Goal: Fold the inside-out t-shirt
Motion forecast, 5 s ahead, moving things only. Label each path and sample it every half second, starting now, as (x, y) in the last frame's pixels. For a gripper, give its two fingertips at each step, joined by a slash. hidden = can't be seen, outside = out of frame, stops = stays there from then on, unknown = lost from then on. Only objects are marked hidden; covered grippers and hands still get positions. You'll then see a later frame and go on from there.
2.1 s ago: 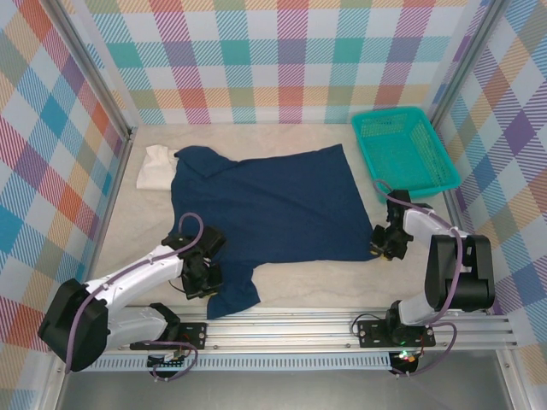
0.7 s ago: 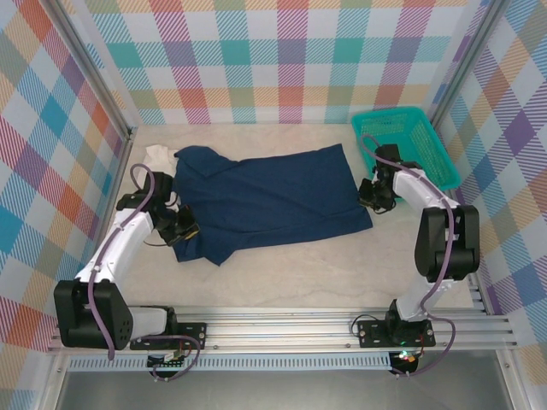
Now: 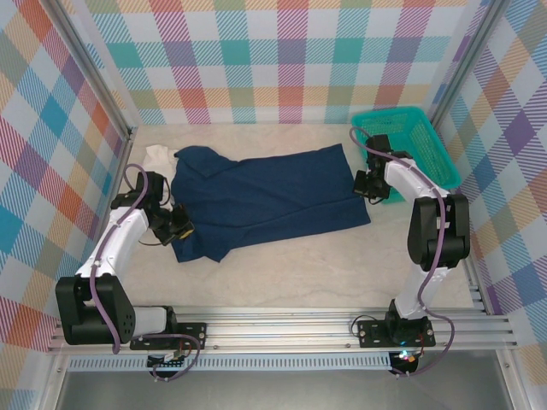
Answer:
robot's left gripper: (189, 231)/(189, 231) (186, 228)/(186, 228) (187, 216)/(187, 216) (188, 211)/(188, 211) (186, 212)/(186, 212) (187, 217)/(187, 217) (190, 217)/(190, 217) (188, 210)/(188, 210) (171, 210)/(181, 201) (147, 199)/(161, 185) (150, 200)/(164, 186)
robot's right gripper: (365, 194)/(365, 194) (359, 190)/(359, 190) (360, 193)/(360, 193) (360, 191)/(360, 191) (362, 188)/(362, 188) (356, 188)/(357, 188) (345, 183)/(355, 183) (335, 200)/(345, 201) (316, 203)/(328, 201) (219, 243)/(225, 228) (209, 242)/(213, 230)

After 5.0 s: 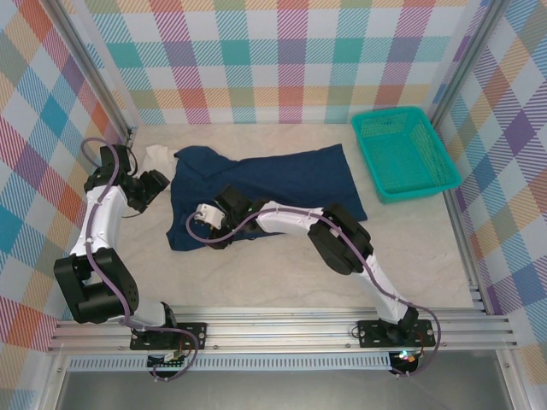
robot's left gripper: (150, 200)/(164, 186) (151, 201)/(164, 187) (168, 227)/(179, 213) (184, 221)/(186, 219) (189, 197)/(189, 197) (190, 196)/(190, 196) (190, 196)/(190, 196) (190, 195)/(190, 195) (192, 192)/(192, 192) (192, 187)/(192, 186) (181, 185)/(189, 172)
robot's right gripper: (209, 242)/(213, 230) (211, 234)/(212, 234) (218, 223)/(221, 219) (226, 225)/(228, 221) (232, 226)/(237, 220) (208, 237)/(214, 223) (205, 237)/(208, 228) (216, 224)/(216, 224) (221, 195)/(221, 195) (228, 189)/(229, 188) (240, 183)/(249, 179)

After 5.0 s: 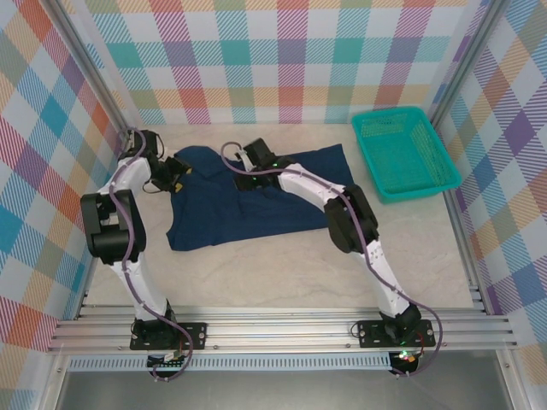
navy blue t-shirt: (261, 196) (261, 198) (262, 199) (266, 207) (271, 223) (272, 228) stops
robot's left gripper: (182, 185)/(189, 172) (195, 224)/(207, 211) (190, 235)/(203, 224) (191, 242)/(204, 230) (191, 265)/(203, 252) (181, 244)/(196, 229) (187, 187)/(203, 177) (191, 175)/(205, 167) (196, 171)/(203, 167) stops
robot's right gripper: (239, 182)/(248, 178) (328, 195)/(340, 194) (339, 215)/(348, 214) (347, 238)/(355, 237) (351, 249)/(361, 250) (355, 256)/(365, 257) (345, 227)/(358, 228) (341, 228)/(354, 228) (338, 229)/(351, 230) (340, 215)/(355, 214) (337, 200)/(351, 199)

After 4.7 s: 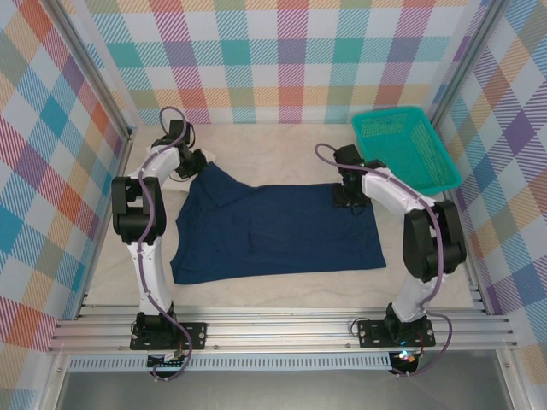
robot's left gripper: (197, 170)/(200, 169) (196, 168)/(198, 167) (197, 166)/(197, 166) (196, 162)/(196, 162) (196, 163)/(197, 163) (196, 163)/(196, 163) (196, 163)/(196, 163) (196, 164)/(196, 164) (189, 155)/(189, 155) (191, 182)/(191, 182) (190, 194)/(190, 194)
robot's right gripper: (339, 202)/(354, 201) (336, 199)/(350, 198) (336, 199)/(350, 198) (338, 191)/(352, 189) (343, 188)/(358, 185) (354, 185)/(370, 183) (350, 179)/(364, 179) (354, 179)/(358, 179) (360, 179)/(361, 179) (365, 193)/(367, 193) (366, 203)/(368, 203)

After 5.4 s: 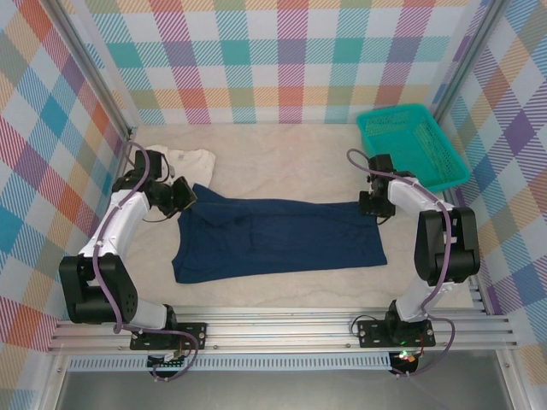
robot's left gripper: (192, 200)/(192, 200) (192, 200)/(192, 200) (190, 202)/(191, 202) (189, 206)/(189, 206) (190, 211)/(190, 211) (192, 218)/(192, 218) (194, 222)/(194, 222) (197, 223)/(197, 223) (196, 241)/(196, 241) (197, 239)/(197, 239) (199, 230)/(199, 230)
robot's right gripper: (365, 211)/(375, 213) (369, 221)/(375, 222) (372, 216)/(373, 216) (375, 212)/(375, 212) (376, 213)/(377, 213) (377, 215)/(377, 215) (377, 216)/(378, 216) (378, 217)/(378, 217) (372, 215)/(381, 214) (248, 243)/(257, 234) (217, 265)/(228, 248)

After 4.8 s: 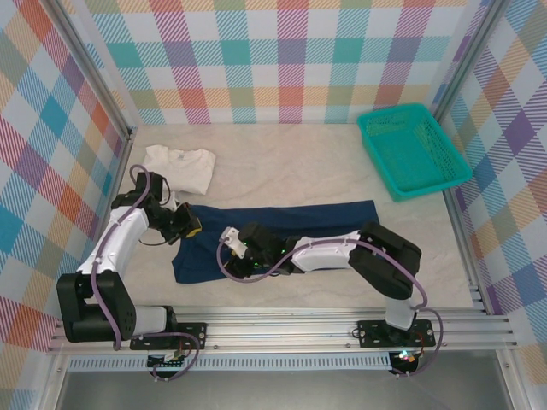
robot's right gripper: (225, 267)/(234, 253) (211, 256)/(225, 238) (230, 241)/(237, 234) (223, 258)/(230, 249) (217, 250)/(223, 243) (220, 250)/(220, 250) (223, 246)/(223, 246) (213, 251)/(220, 244) (220, 251)/(221, 250) (219, 248)/(220, 248) (232, 256)/(232, 256)

